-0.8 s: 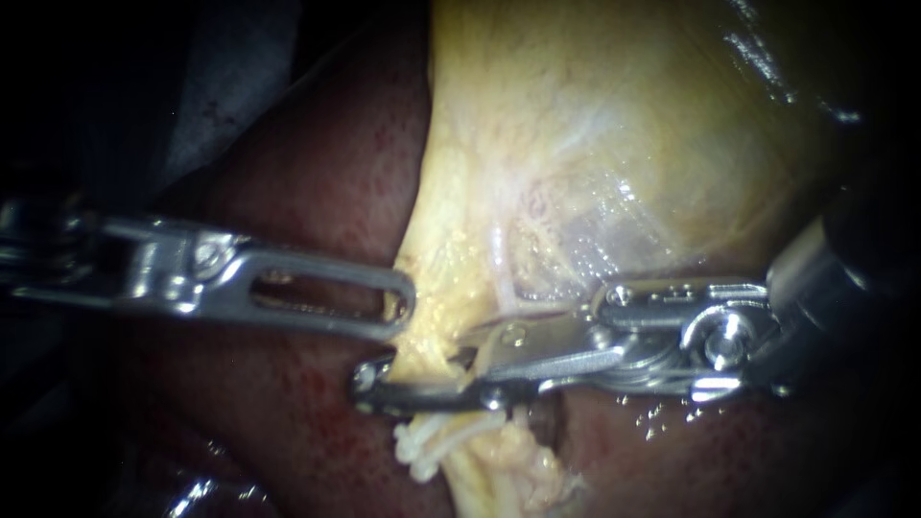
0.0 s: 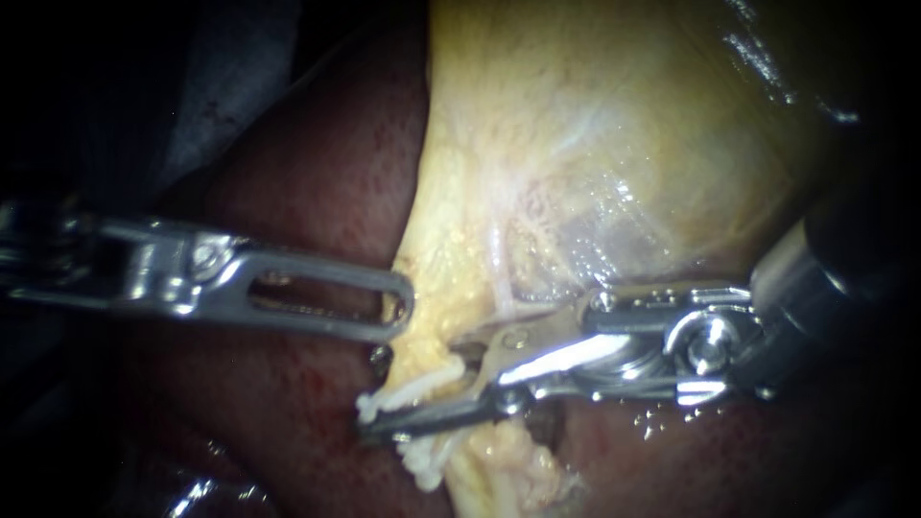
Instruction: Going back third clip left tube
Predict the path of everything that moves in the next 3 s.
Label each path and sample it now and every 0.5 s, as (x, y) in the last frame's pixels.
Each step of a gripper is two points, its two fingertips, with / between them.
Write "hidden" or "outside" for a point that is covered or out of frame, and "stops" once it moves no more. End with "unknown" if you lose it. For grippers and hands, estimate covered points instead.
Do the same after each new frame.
white surgical clip: (410, 391) (407, 385) (407, 379) (416, 377) (414, 380) (417, 376) (451, 376)
white surgical clip: (442, 430) (435, 423) (433, 416) (445, 410) (446, 411) (447, 408) (475, 411)
white surgical clip: (459, 448) (452, 442) (449, 437) (459, 433) (460, 435) (463, 432) (485, 436)
yellowish thick tube (cystic duct): (443, 404) (442, 404) (443, 404) (448, 401) (448, 401) (450, 399) (478, 399)
thin pink tube (cystic artery): (508, 328) (508, 328) (509, 327) (511, 322) (512, 322) (514, 320) (536, 319)
left gripper: (413, 304)/(406, 312) (416, 304)/(409, 313) (418, 305)/(411, 314) (417, 305)/(410, 313) (416, 302)/(409, 311) (418, 299)/(411, 307) (461, 292)/(453, 303)
right gripper: (374, 355)/(360, 432) (377, 357)/(353, 445) (394, 355)/(362, 451) (486, 329)/(460, 417) (626, 260)/(642, 357) (675, 224)/(693, 323) (686, 223)/(705, 323)

